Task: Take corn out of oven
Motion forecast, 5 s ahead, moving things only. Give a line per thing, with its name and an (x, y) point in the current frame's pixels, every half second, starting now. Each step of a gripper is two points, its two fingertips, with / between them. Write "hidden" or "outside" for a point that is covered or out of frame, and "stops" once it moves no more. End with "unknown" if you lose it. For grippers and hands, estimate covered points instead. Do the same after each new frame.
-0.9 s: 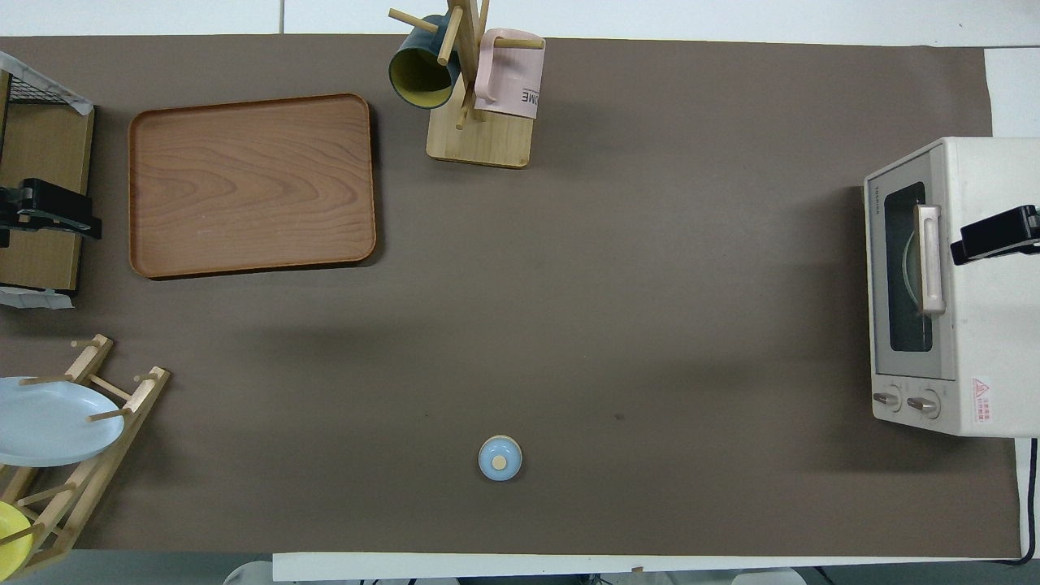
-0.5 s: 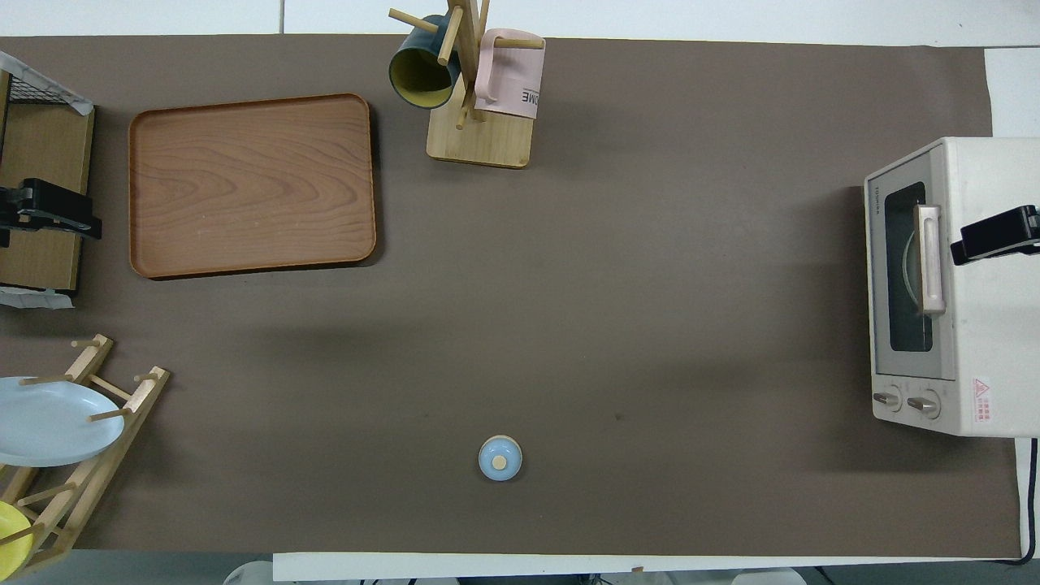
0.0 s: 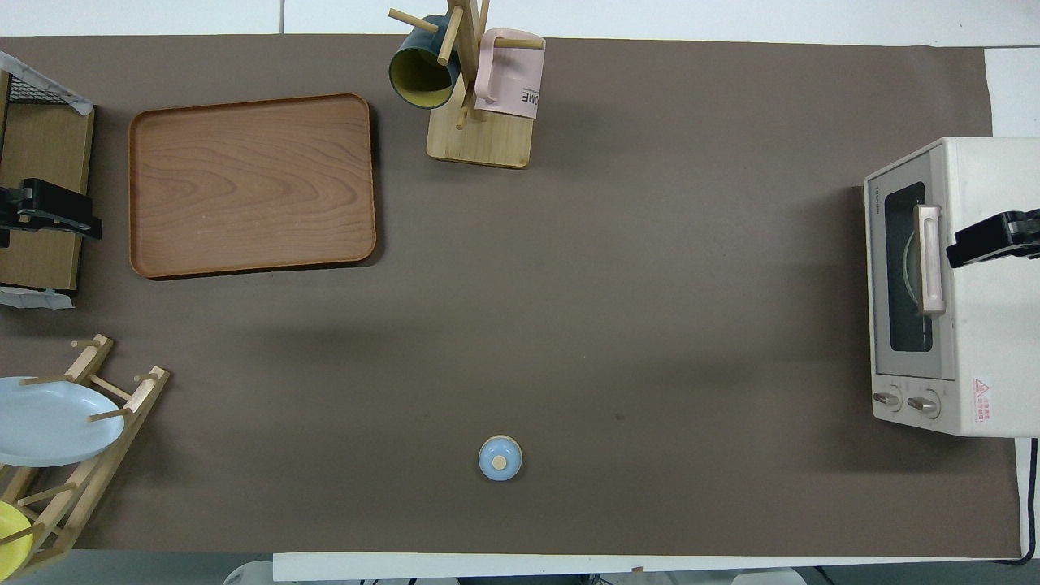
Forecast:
oven door with glass window: (910, 263) (910, 263) (910, 263) (909, 263) (865, 266) (823, 275) stops
light green plate: (925, 273) (925, 273) (925, 273) (925, 273) hidden (925, 273) (925, 273) hidden (901, 266) (895, 265) hidden
yellow corn cob: hidden hidden hidden hidden hidden (925, 271) (925, 271) hidden (888, 268) (884, 267) hidden
robot's right gripper: (1032, 248)/(956, 257) (962, 240)/(959, 241) (941, 250)/(940, 251) (935, 253)/(934, 253) (826, 242)/(825, 242) (760, 243)/(760, 243) (764, 225)/(741, 230) (872, 266)/(822, 270) (866, 275)/(822, 282) (856, 276)/(843, 280) (767, 257)/(766, 258)

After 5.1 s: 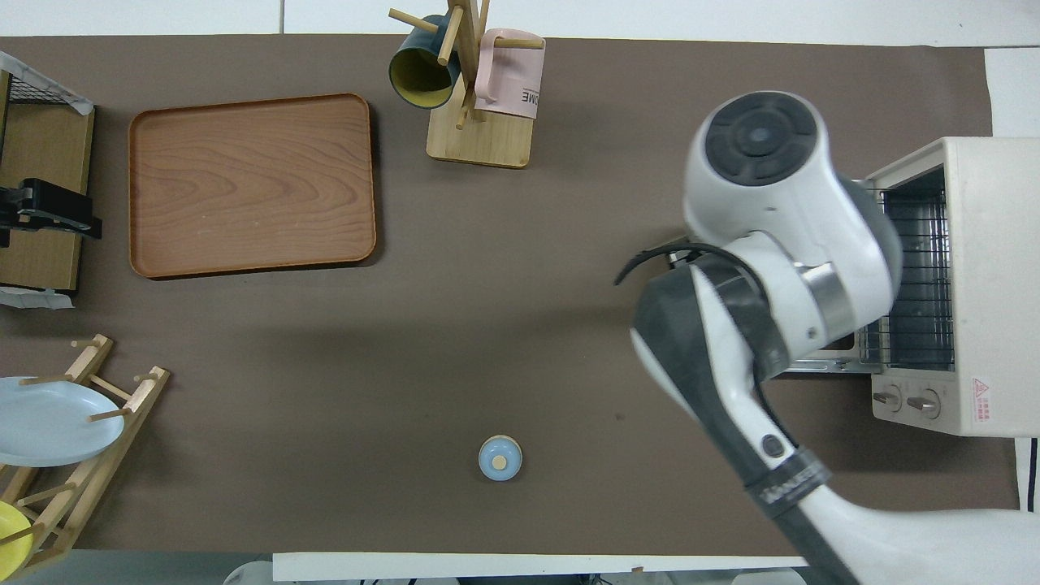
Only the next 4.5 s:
oven door with glass window: (821, 276) (821, 276) (821, 276) (821, 276) (821, 276) (821, 276) (821, 276) (826, 275) (872, 265) (910, 263)
light green plate: hidden (538, 291) (506, 289) hidden (502, 288) stops
yellow corn cob: hidden (546, 289) (515, 289) hidden (497, 291) (498, 290) (500, 283) (321, 197) (214, 153) (213, 158)
robot's left gripper: (90, 228)/(1, 236) (94, 228)/(5, 236) (96, 238)/(7, 245) (228, 247)/(151, 265) (442, 271)/(385, 293) (505, 271)/(452, 296) (507, 273)/(478, 288) (302, 180)/(269, 193) (231, 147)/(191, 152) (195, 157)/(125, 166)
robot's right gripper: (732, 258)/(731, 258) (498, 288)/(497, 288) (449, 286)/(440, 285) (531, 228)/(497, 222) (723, 248)/(717, 249) (761, 270)/(761, 270) (755, 269)/(754, 269) (763, 267)/(763, 267) (860, 248)/(858, 249) (940, 245)/(912, 253)

